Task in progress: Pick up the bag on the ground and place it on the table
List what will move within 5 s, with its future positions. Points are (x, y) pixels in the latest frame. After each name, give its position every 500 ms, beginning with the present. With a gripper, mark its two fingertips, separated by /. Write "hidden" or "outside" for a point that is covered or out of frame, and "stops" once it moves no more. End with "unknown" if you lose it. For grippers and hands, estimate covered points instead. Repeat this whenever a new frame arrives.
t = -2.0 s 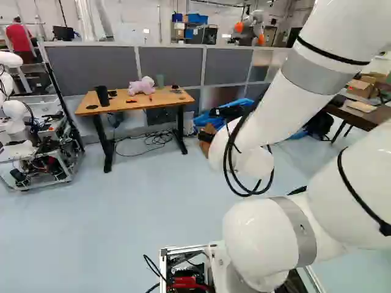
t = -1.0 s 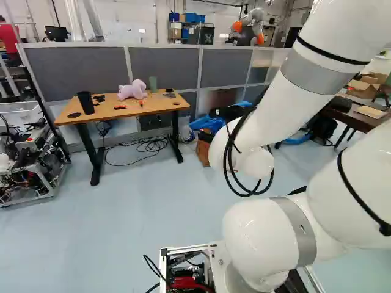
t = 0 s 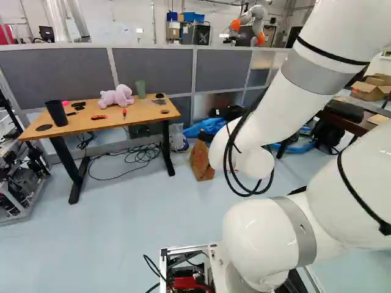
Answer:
brown paper bag: (202, 160) (204, 168) (208, 177) (209, 187) (202, 197) (198, 204) stops
robot's right gripper: (202, 131)/(229, 131) (202, 131)/(229, 131) (202, 131)/(229, 131) (202, 131)/(229, 131) (202, 131)/(229, 131) (202, 131)/(229, 130) (202, 129)/(228, 128) (200, 126)/(224, 126) (196, 134)/(219, 133) (195, 142)/(218, 141) (194, 149)/(215, 148)

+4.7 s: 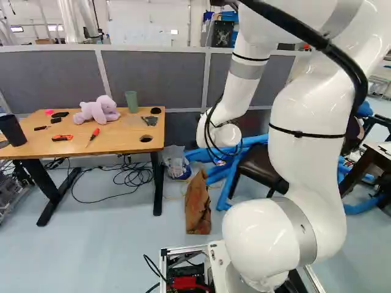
robot's right gripper: (195, 145)/(217, 144) (193, 152)/(214, 150) (192, 159)/(213, 157) (192, 165)/(213, 163) (195, 170)/(215, 168) (197, 175)/(216, 174) (197, 178)/(216, 177) (197, 179)/(216, 179) (197, 182)/(215, 181) (197, 185)/(215, 185) (197, 189)/(214, 188)

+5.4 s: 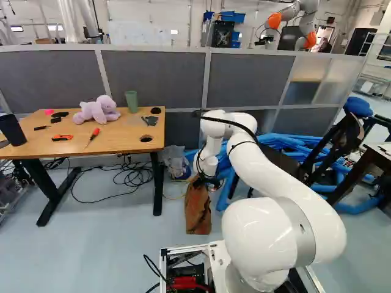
brown paper bag: (198, 204) (199, 206) (201, 206) (203, 207) (205, 205) (206, 202) (207, 199) (208, 195) (208, 192) (209, 190) (210, 188)
robot's right gripper: (196, 191)/(214, 190) (200, 193)/(210, 192) (204, 193)/(205, 193) (205, 192)/(206, 192) (205, 190)/(206, 190) (206, 187)/(207, 187) (206, 183)/(207, 183) (207, 180)/(208, 179) (207, 176)/(208, 176) (208, 174)/(209, 174) (209, 172)/(210, 172)

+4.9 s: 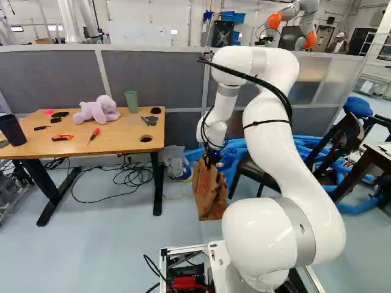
brown paper bag: (210, 188) (211, 186) (212, 184) (213, 181) (214, 178) (215, 174) (216, 169) (217, 165) (219, 163) (221, 161) (224, 160)
robot's right gripper: (209, 172)/(210, 172) (209, 170)/(210, 170) (210, 167)/(211, 167) (211, 164)/(212, 164) (212, 161)/(213, 161) (212, 155)/(213, 155) (213, 150)/(214, 150) (214, 146)/(215, 146) (215, 143)/(216, 143) (216, 140)/(218, 140) (218, 137)/(220, 137)

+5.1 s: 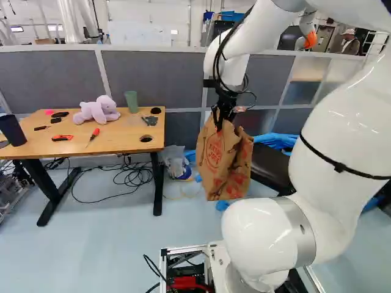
brown paper bag: (224, 159) (225, 155) (225, 150) (226, 142) (226, 132) (227, 123) (227, 119) (227, 115) stops
robot's right gripper: (219, 136)/(220, 136) (218, 131)/(220, 131) (218, 124)/(220, 124) (218, 117)/(219, 117) (218, 108)/(219, 108) (218, 100)/(220, 100) (219, 93)/(220, 93) stops

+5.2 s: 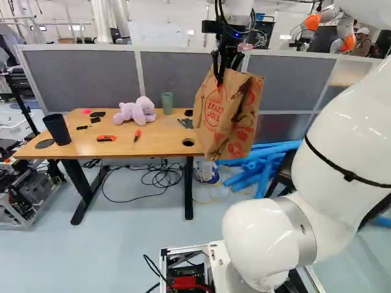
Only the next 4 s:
brown paper bag: (228, 115) (228, 115) (228, 115) (227, 115) (228, 115) (227, 115) (224, 115) (215, 116) (206, 116)

